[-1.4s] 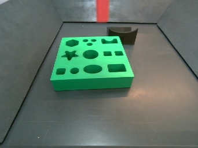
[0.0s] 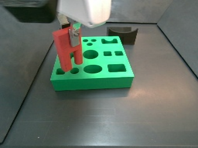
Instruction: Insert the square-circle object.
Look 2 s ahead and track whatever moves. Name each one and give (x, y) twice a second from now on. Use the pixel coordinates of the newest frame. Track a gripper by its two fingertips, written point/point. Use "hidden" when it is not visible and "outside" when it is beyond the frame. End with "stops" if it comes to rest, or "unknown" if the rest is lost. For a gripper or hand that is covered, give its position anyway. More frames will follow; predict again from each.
red square-circle peg: (69, 48) (67, 50) (65, 53) (63, 55) (64, 62)
robot gripper: (75, 45)/(68, 38) (71, 49)/(67, 42) (67, 52)/(66, 45) (63, 56)/(64, 48) (65, 64)/(66, 56)

